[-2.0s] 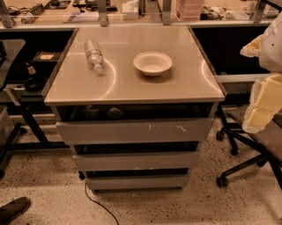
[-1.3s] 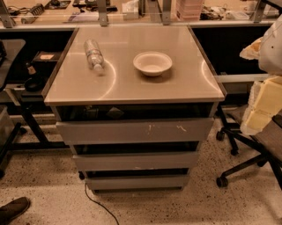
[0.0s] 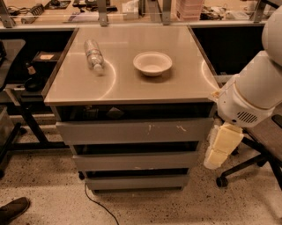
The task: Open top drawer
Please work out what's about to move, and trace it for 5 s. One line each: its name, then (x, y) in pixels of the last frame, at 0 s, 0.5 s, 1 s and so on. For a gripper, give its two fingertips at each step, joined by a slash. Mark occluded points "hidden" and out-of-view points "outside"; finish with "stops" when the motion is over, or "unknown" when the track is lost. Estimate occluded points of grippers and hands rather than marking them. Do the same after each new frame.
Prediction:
yellow padded robot gripper: (209, 98)/(208, 166) (197, 104)/(193, 166) (188, 109)/(183, 165) (182, 111)/(177, 165) (177, 113)/(171, 164) (174, 114)/(169, 163) (172, 116)/(168, 163) (171, 117)/(167, 161) (171, 118)/(167, 160) (171, 120)/(168, 163) (170, 123)/(170, 167)

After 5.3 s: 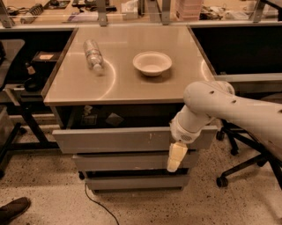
gray top drawer: (135, 129) (135, 131) (135, 132) (135, 132) (135, 132) (135, 132) (135, 136) (135, 140) (135, 140) (135, 141) (135, 143)
yellow padded robot gripper: (170, 125)/(171, 170) (183, 128)/(187, 181) (185, 128)/(189, 183) (180, 127)/(184, 179) (175, 127)/(177, 176) (171, 128)/(173, 176) (177, 135)/(180, 184) (183, 141)/(187, 191) (178, 143)/(182, 191) (180, 146)/(185, 195) (183, 149)/(190, 201)

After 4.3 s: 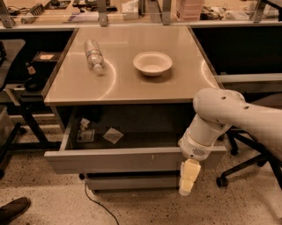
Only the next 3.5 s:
gray top drawer: (135, 140) (135, 142) (135, 145) (135, 148) (135, 148) (135, 148) (135, 149) (135, 151)
yellow padded robot gripper: (178, 145)/(183, 193) (182, 148)/(188, 199) (191, 154)/(202, 212) (199, 160)/(215, 222) (194, 154)/(210, 215) (190, 152)/(204, 210) (191, 159)/(204, 218) (193, 163)/(206, 223)

